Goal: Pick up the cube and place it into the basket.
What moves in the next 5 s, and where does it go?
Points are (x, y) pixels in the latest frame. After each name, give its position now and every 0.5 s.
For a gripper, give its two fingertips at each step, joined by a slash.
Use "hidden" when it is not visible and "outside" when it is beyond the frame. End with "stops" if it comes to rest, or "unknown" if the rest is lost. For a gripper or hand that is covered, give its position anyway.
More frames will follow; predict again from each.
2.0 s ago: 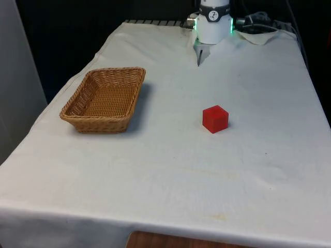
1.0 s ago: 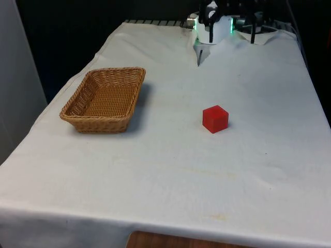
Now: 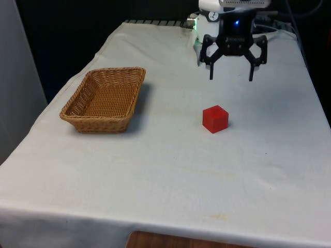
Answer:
red cube: (215, 119) (215, 119) (215, 119) (215, 119) (215, 119) (215, 119) (213, 120) (213, 120) (207, 113) (198, 101) (185, 93)
black two-finger gripper: (211, 79)/(250, 81) (209, 88)/(247, 88) (208, 96)/(244, 94) (206, 103)/(240, 100) (202, 110)/(234, 105) (197, 122)/(227, 116) (202, 125)/(222, 119) (202, 125)/(222, 119) (197, 117)/(217, 112) (187, 106)/(208, 102) (174, 98)/(196, 95)

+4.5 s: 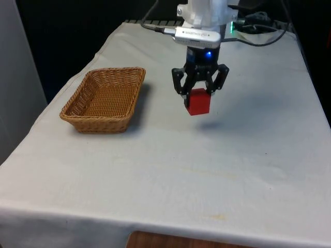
red cube: (198, 101) (185, 93) (173, 86) (161, 81) (155, 75) (148, 69) (134, 67) (120, 72) (107, 79) (103, 87) (104, 91)
black two-finger gripper: (187, 106)/(208, 102) (174, 98)/(196, 95) (162, 90)/(184, 89) (149, 86)/(173, 86) (144, 79)/(166, 80) (137, 73)/(159, 74) (123, 71)/(145, 72) (109, 75)/(131, 78) (97, 82)/(118, 84) (93, 90)/(113, 93) (94, 93)/(114, 96)

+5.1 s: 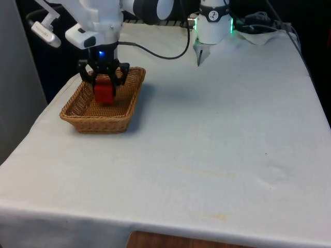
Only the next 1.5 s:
black two-finger gripper: (94, 93)/(114, 96) (88, 91)/(121, 94) (85, 85)/(118, 87) (81, 72)/(116, 75)

